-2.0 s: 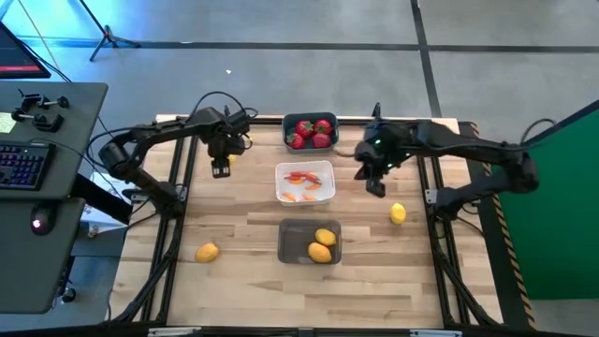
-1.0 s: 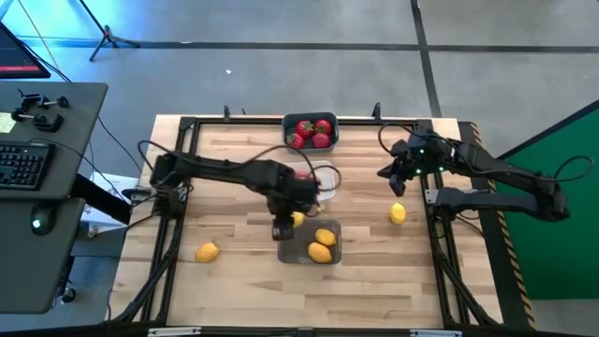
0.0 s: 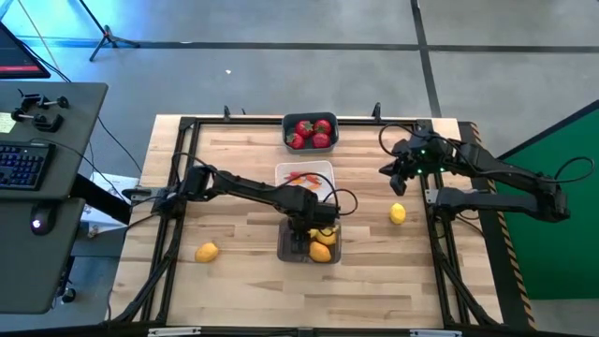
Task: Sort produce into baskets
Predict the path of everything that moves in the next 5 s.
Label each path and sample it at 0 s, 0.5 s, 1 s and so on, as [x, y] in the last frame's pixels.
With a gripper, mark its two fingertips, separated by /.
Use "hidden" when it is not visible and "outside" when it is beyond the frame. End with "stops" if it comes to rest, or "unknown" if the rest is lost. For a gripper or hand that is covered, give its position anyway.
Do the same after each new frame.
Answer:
robot's left gripper: [301, 228]/[301, 238] [307, 223]/[307, 239] [334, 214]/[334, 226] [355, 227]/[354, 235] [345, 232]/[345, 236] [311, 211]/[311, 214] [283, 185]/[284, 188] [262, 178]/[263, 180] [251, 179]/[251, 182] [246, 179]/[246, 182] [244, 185]/[245, 188]
robot's right gripper: [380, 171]/[380, 171] [392, 186]/[396, 181] [401, 199]/[414, 195] [398, 203]/[412, 199] [392, 208]/[406, 204] [391, 212]/[406, 209] [390, 212]/[404, 209] [388, 213]/[393, 211] [359, 213]/[363, 210] [307, 233]/[310, 227] [298, 249]/[301, 244]

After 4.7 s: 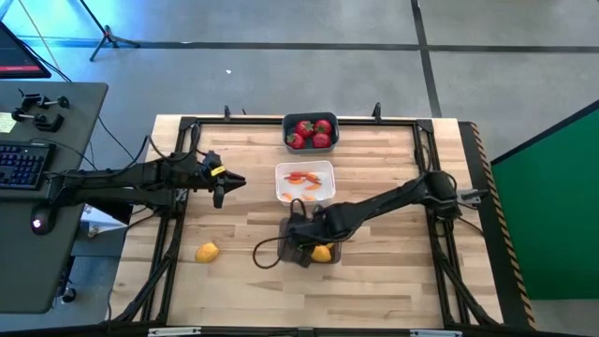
orange-yellow mango: [207, 253] [207, 253] [207, 253] [207, 253] [208, 252] [194, 253] hidden hidden hidden hidden [277, 231]
robot's left gripper: [245, 180]/[246, 183] [243, 197]/[243, 200] [223, 215]/[223, 216] [203, 237]/[204, 243] [205, 238]/[209, 252] [201, 243]/[206, 258] [190, 243]/[192, 259] [192, 242]/[188, 258] [193, 245]/[189, 255] [220, 254]/[219, 264] [277, 226]/[279, 235]
robot's right gripper: [300, 241]/[303, 235] [298, 252]/[302, 244] [299, 250]/[306, 235] [300, 245]/[307, 231] [301, 246]/[309, 232] [302, 246]/[310, 232] [303, 246]/[310, 232] [302, 245]/[310, 231] [306, 242]/[313, 227] [325, 226]/[332, 211] [349, 212]/[350, 210]

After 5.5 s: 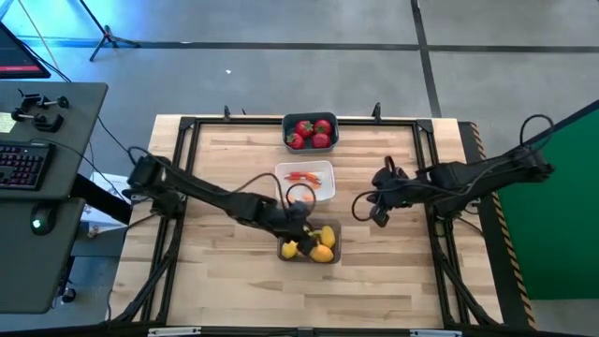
robot's left gripper: [310, 238]/[316, 243] [306, 236]/[315, 242] [303, 239]/[312, 247] [319, 237]/[319, 237] [340, 220]/[340, 220] [342, 199]/[342, 199] [305, 182]/[305, 182] [260, 178]/[260, 178] [243, 176]/[243, 176] [233, 164]/[233, 164] [234, 161]/[234, 161]
robot's right gripper: [368, 199]/[368, 199] [368, 198]/[368, 198] [369, 198]/[369, 198] [366, 196]/[366, 196] [346, 197]/[346, 197] [348, 184]/[348, 184] [355, 178]/[355, 178] [367, 176]/[367, 176] [378, 170]/[378, 170] [378, 170]/[378, 170] [381, 159]/[381, 159]

